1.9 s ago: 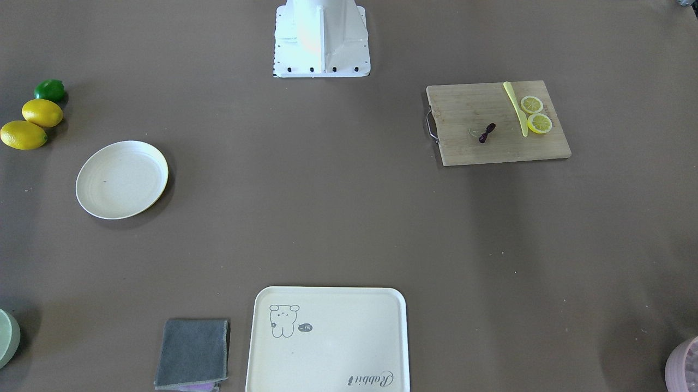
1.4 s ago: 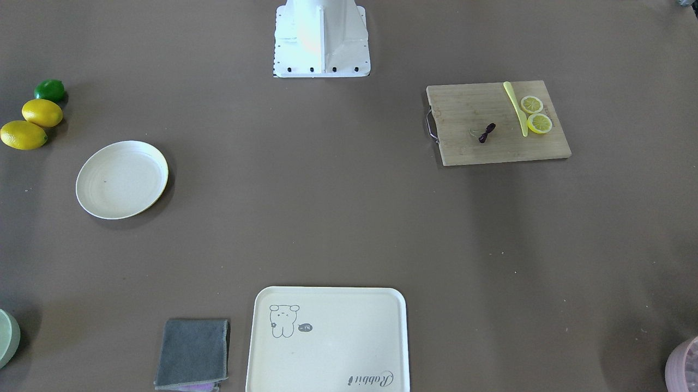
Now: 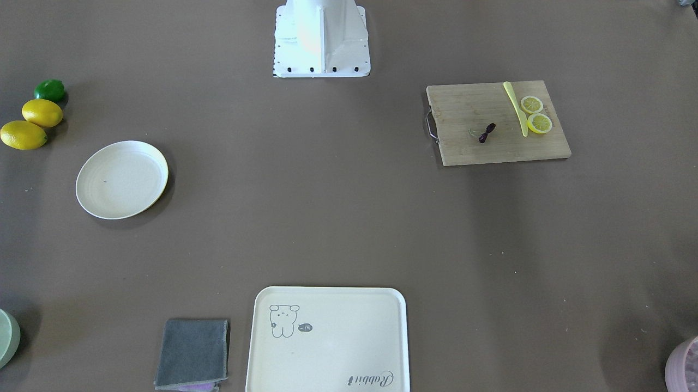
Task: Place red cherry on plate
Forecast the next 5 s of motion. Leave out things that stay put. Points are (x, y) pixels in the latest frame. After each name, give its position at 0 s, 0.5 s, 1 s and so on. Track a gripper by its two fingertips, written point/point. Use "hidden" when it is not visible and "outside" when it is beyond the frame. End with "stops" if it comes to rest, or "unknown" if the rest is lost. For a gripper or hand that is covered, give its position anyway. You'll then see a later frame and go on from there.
robot's right gripper: outside outside outside outside outside outside (26, 175)/outside (76, 175)/(35, 189) (90, 182)/(51, 195) (90, 189)/(70, 195) (88, 196)/(86, 197)

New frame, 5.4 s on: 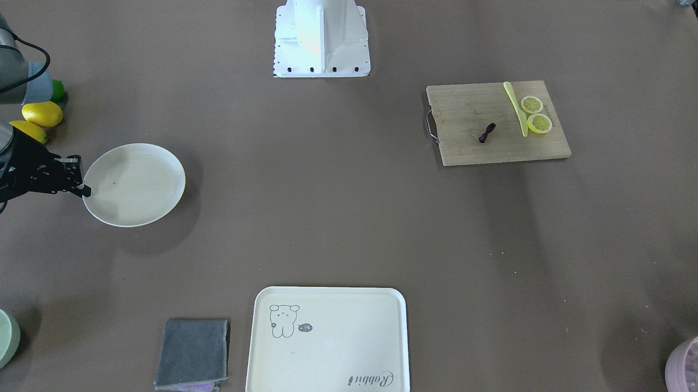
white round plate: (134, 185) (212, 184) (287, 182) (335, 174) stops
robot's left gripper: outside outside outside outside outside outside (623, 164)/(585, 156) (538, 150)/(502, 136) (499, 144)/(468, 130) (494, 145)/(468, 133) (491, 143)/(479, 138)
robot's right gripper: (89, 194)/(88, 195) (141, 200)/(139, 201) (263, 187)/(261, 188) (295, 180)/(294, 180) (297, 180)/(291, 182) (290, 184)/(260, 191) (213, 207)/(174, 217) (117, 218)/(75, 229) (101, 220)/(59, 230) stops

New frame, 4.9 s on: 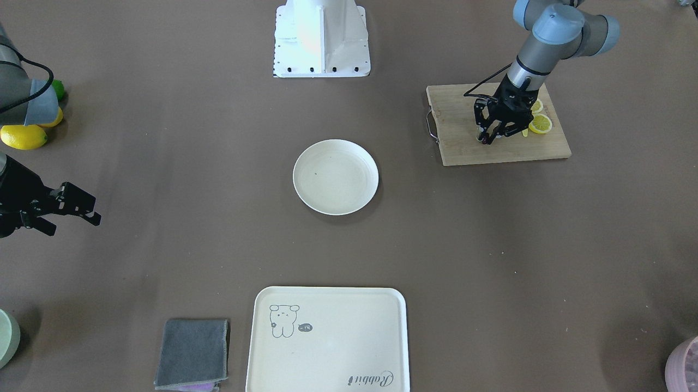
dark red cherry pair: (485, 133) (486, 136) (486, 139) (454, 147) (392, 160) (333, 173) (332, 185) stops
robot's left gripper: (492, 144)/(477, 138) (491, 137)/(487, 135) (497, 141)/(493, 139) (453, 167)/(449, 165) (361, 174)/(357, 172) (333, 178)/(328, 177) (344, 184)/(320, 174) (405, 211)/(365, 201) (563, 243)/(516, 235) outside/(680, 225) outside
robot's right gripper: (98, 222)/(56, 232) (96, 222)/(54, 232) (95, 222)/(52, 231) (95, 222)/(52, 231) (95, 222)/(53, 231) (96, 223)/(53, 232) (96, 223)/(54, 233) (80, 227)/(38, 235) (27, 233)/outside outside outside

